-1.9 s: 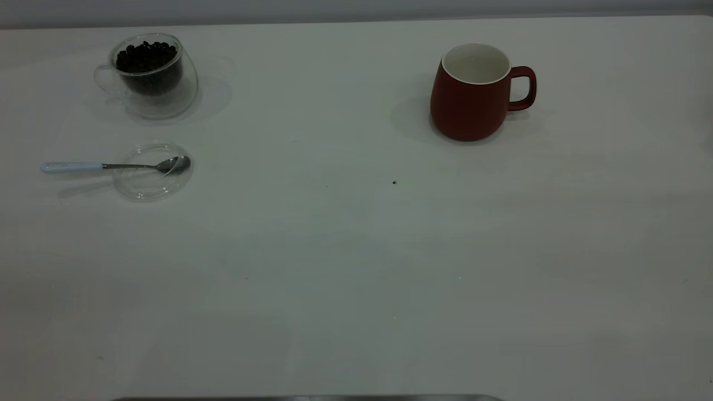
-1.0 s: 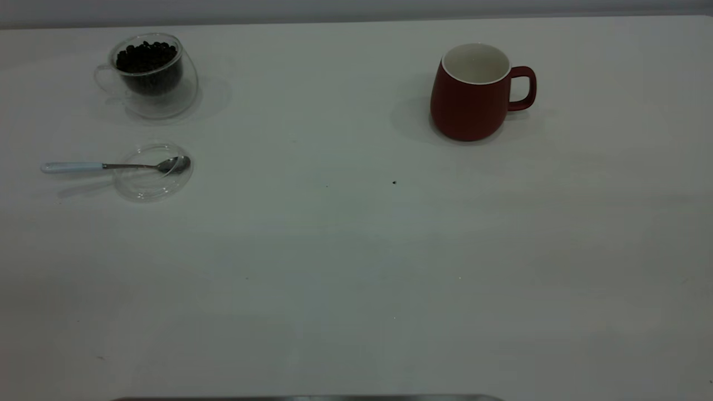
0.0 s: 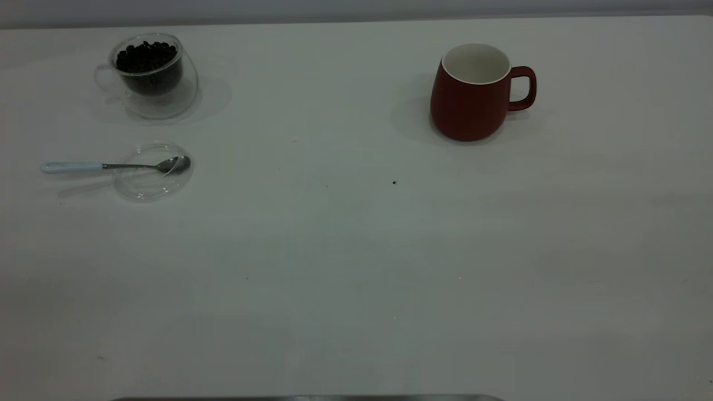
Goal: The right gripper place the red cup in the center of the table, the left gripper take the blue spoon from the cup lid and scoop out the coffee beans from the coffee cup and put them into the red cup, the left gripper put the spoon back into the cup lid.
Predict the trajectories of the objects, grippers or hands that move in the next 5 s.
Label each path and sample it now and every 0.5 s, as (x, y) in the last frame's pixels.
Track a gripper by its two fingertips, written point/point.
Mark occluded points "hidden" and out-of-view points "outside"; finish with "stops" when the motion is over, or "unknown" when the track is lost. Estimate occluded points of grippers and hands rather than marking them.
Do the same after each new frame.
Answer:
red cup: (478, 92) (478, 92) (478, 92) (478, 92) (478, 92) (478, 93) (469, 96) (428, 106) (374, 114) (349, 113) (338, 114)
robot's right gripper: outside outside outside outside (550, 35)/(586, 42) (541, 53)/(573, 62) (525, 72)/(554, 82) (465, 92)/(494, 98) (412, 119)/(442, 121) (370, 140)/(401, 139) (330, 154)/(363, 150)

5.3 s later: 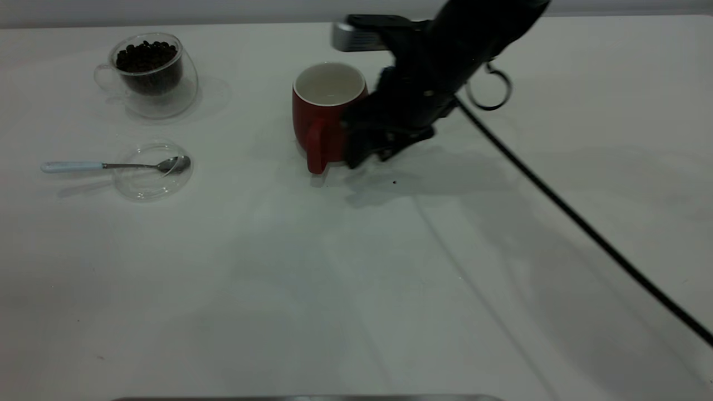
robot's right gripper: (354, 159)/(384, 153) (466, 14)/(498, 9) outside outside outside outside outside outside stops

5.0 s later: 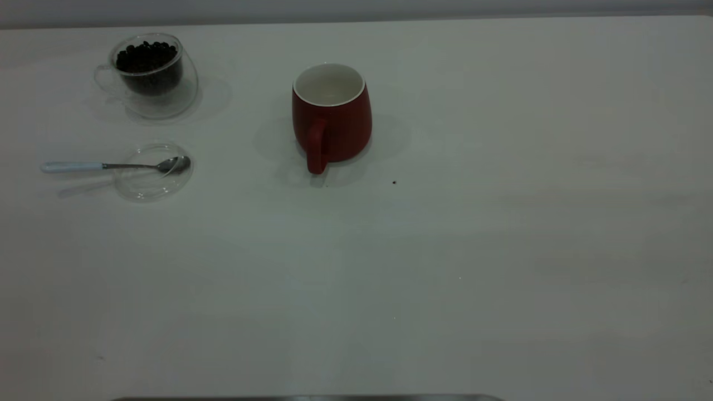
robot's left gripper: outside outside outside outside outside/(15, 112) (13, 154)/(35, 139) (27, 176)/(52, 157) (46, 171)/(69, 148) (57, 188)/(79, 164) (62, 185)/(76, 168) (68, 176)/(78, 163)

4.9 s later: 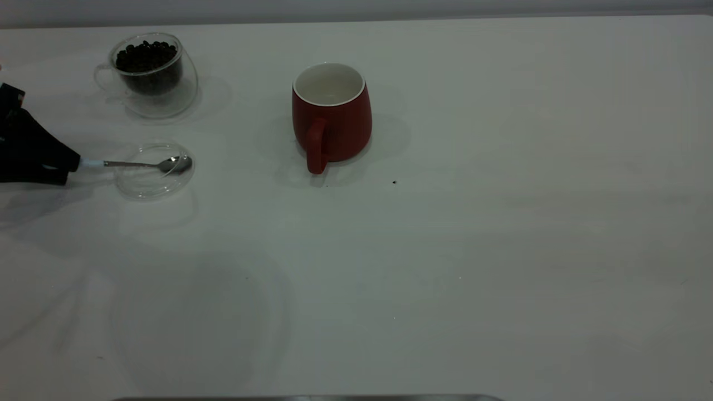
blue-handled spoon: (118, 164) (121, 159) (124, 155) (117, 141) (106, 124) (97, 93) (89, 58) (89, 43) (96, 47) (76, 44) (62, 35)
spoonful of coffee beans: (149, 60) (149, 60) (149, 60) (149, 60) (149, 60) (149, 60) (149, 60) (151, 59) (155, 56) (142, 49) (131, 36)
robot's left gripper: (66, 179)/(77, 165) (73, 168)/(80, 157) (77, 163)/(82, 154) (70, 154)/(74, 147) (53, 124)/(56, 117) (16, 31)/(20, 24) (20, 18)/(24, 11) (63, 53)/(66, 45) (66, 54)/(68, 45) (41, 52)/(42, 43) (17, 48)/(17, 38)

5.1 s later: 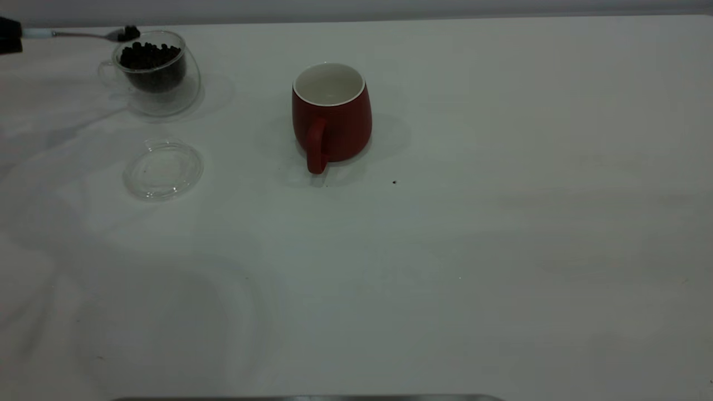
blue-handled spoon: (60, 33) (87, 14) (147, 18) (207, 22) (241, 33) (259, 46) (264, 48) (262, 49) (259, 46) (264, 48) (267, 45)
spoonful of coffee beans: (129, 33) (155, 11) (214, 19) (274, 27) (306, 42) (323, 57) (327, 60) (324, 63) (326, 79) hidden hidden
robot's left gripper: (17, 42)/(16, 33) (48, 24)/(47, 14) (138, 26)/(139, 16) (181, 29)/(182, 20) (200, 36)/(201, 27) (224, 47)/(226, 39) (225, 50)/(228, 44) (225, 51)/(228, 45) (224, 52)/(227, 47) (221, 47)/(223, 43) (233, 49)/(236, 47)

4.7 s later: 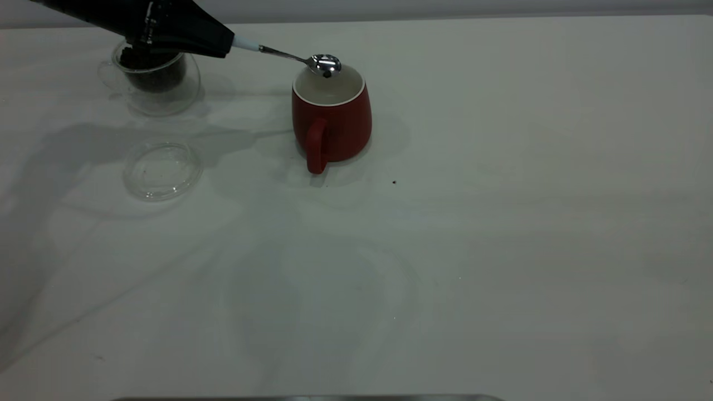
blue-handled spoon: (267, 50) (267, 41) hidden (53, 95) (89, 114) (106, 124) (119, 130) (131, 137) (136, 139) (142, 143) (149, 148)
clear cup lid: (163, 170) (163, 170) (163, 170) (163, 170) (163, 170) (165, 167) (168, 163) (171, 159) (175, 159) (180, 156) (186, 150)
robot's left gripper: (228, 49)/(231, 45) (230, 37)/(233, 34) outside outside (44, 117)/(47, 109) (51, 118)/(54, 111) (75, 135)/(79, 128) (91, 140)/(94, 134) (91, 138)/(95, 132) (103, 156)/(107, 148) (106, 163)/(111, 154)

